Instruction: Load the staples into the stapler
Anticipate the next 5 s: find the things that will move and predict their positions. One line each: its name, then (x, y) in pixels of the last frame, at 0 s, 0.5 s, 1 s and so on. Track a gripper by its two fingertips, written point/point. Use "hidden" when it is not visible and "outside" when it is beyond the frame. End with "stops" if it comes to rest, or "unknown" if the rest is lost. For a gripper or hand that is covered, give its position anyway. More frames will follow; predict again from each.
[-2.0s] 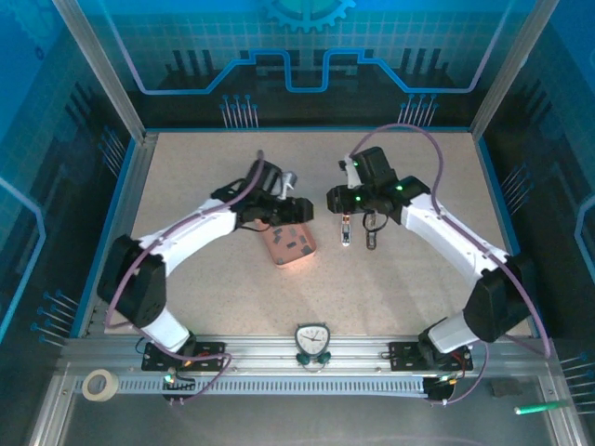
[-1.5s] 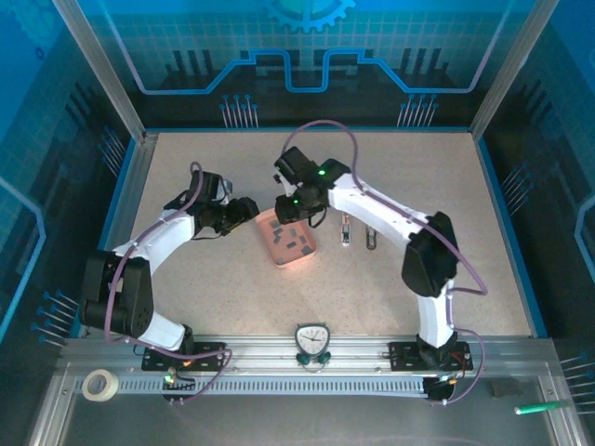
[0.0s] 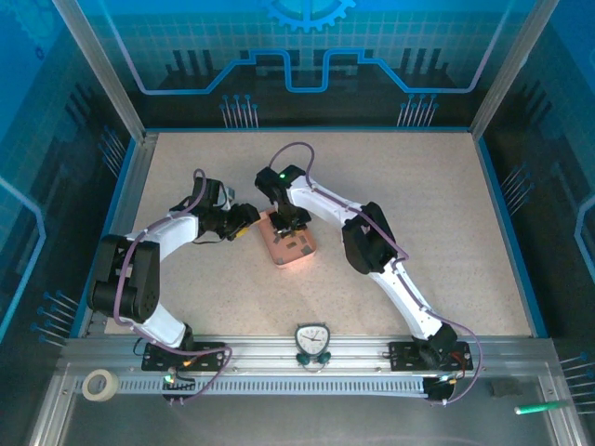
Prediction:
grey staple strip: (293, 233) (315, 250) (337, 267) (355, 281) (356, 281) (356, 282) (356, 282) (356, 282) (356, 281) hidden hidden
robot's left gripper: (247, 229)/(258, 220) (247, 226)/(258, 218) (254, 237)/(266, 231) (262, 239)/(274, 235) (262, 241)/(274, 237) (261, 239)/(274, 235) (261, 241)/(274, 237) (261, 240)/(274, 236) (261, 241)/(274, 237) (265, 233)/(280, 230) (273, 216)/(290, 220)
robot's right gripper: (289, 236)/(295, 233) (286, 228)/(290, 227) (324, 244)/(328, 243) (354, 280)/(358, 280) (353, 282)/(362, 281) (350, 277)/(359, 276) (352, 278)/(361, 277) (353, 279)/(360, 279) (354, 279)/(358, 279) (355, 254)/(359, 254) (367, 232)/(371, 232)

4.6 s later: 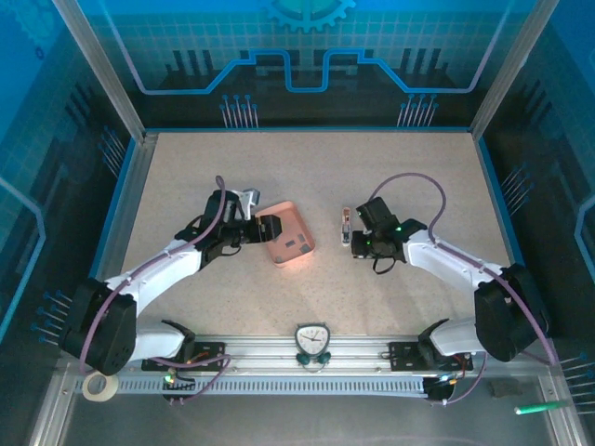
robot's left gripper: (266, 227)/(281, 226) (275, 210)/(291, 216) (283, 204)/(298, 212) (284, 202)/(299, 211) (284, 202)/(299, 212) (284, 203)/(299, 212) (284, 203)/(299, 212) (283, 204)/(298, 213) (289, 207)/(302, 218) stops
robot's right gripper: (357, 247)/(361, 247) (367, 229)/(370, 230) (370, 225)/(373, 225) (373, 236)/(376, 236) (372, 233)/(375, 233) (371, 235)/(374, 235) (371, 236)/(374, 236) (371, 236)/(374, 236) (372, 231)/(376, 231) (372, 236)/(375, 236) (369, 237)/(376, 237)

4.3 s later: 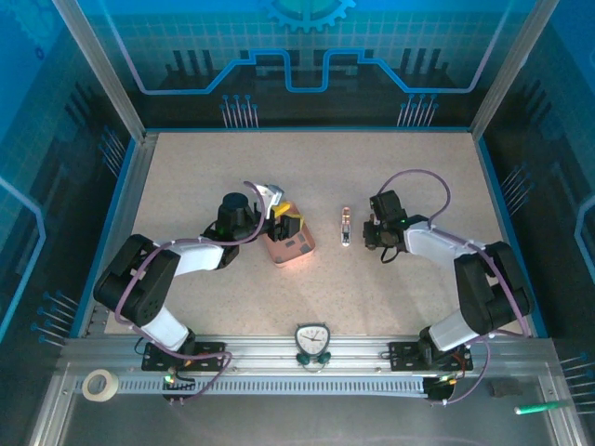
robot's left gripper: (289, 207)/(302, 218) (289, 207)/(302, 219) (288, 208)/(301, 219) (263, 209)/(281, 211) (238, 219)/(256, 214) (239, 227)/(257, 218) (236, 226)/(254, 217) (235, 225)/(253, 217) (235, 225)/(252, 216) (235, 224)/(252, 216) (244, 192)/(259, 185)
robot's right gripper: (372, 235)/(375, 235) (371, 236)/(375, 236) (369, 228)/(378, 228) (337, 218)/(346, 217) (289, 224)/(299, 222) (282, 246)/(296, 245) (281, 248)/(294, 247) (282, 250)/(296, 248) (279, 243)/(292, 242) (276, 237)/(288, 236) (284, 230)/(298, 228)

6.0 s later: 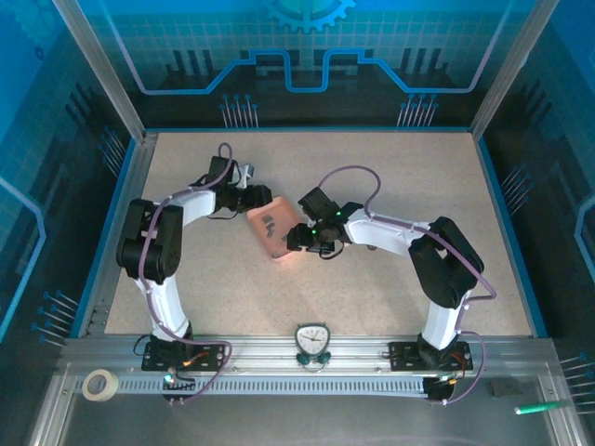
grey staple strip: (284, 238) (285, 242) (285, 239) (285, 237) (285, 238) (285, 238) hidden hidden hidden (366, 291) (366, 291)
robot's left gripper: (258, 204)/(270, 200) (253, 220)/(266, 216) (246, 239)/(260, 235) (235, 238)/(253, 232) (224, 233)/(241, 225) (224, 233)/(241, 225) (224, 233)/(241, 225) (224, 232)/(241, 225) (234, 229)/(250, 222) (261, 224)/(276, 224) (262, 221)/(277, 221)
robot's right gripper: (292, 246)/(309, 249) (294, 247)/(310, 250) (292, 232)/(308, 234) (299, 224)/(314, 223) (279, 234)/(289, 231) (279, 239)/(287, 236) (282, 239)/(286, 237) (287, 231)/(290, 229) (313, 240)/(317, 239) (360, 286)/(365, 286) (362, 284)/(371, 284)

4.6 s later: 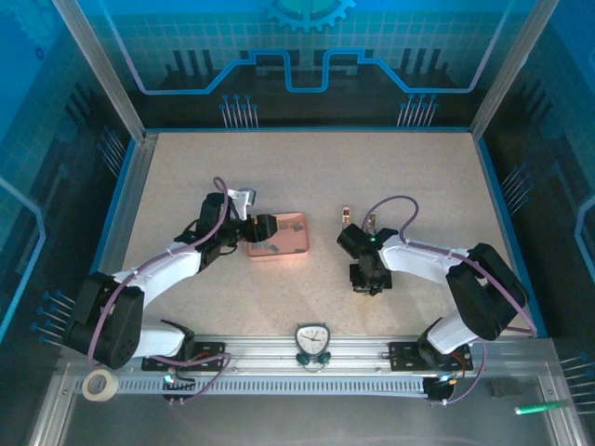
robot's left gripper: (261, 222)/(277, 222) (262, 221)/(277, 221) (261, 221)/(277, 222) (261, 221)/(276, 222) (261, 221)/(276, 222) (261, 221)/(276, 222) (261, 222)/(276, 222) (265, 218)/(280, 219) (267, 215)/(282, 218) stops
robot's right gripper: (364, 289)/(369, 289) (361, 280)/(371, 280) (361, 286)/(371, 286) (360, 287)/(368, 287) (362, 286)/(372, 286) (363, 290)/(371, 290) (364, 289)/(368, 289) (357, 257)/(361, 258) (347, 236)/(351, 236) stops

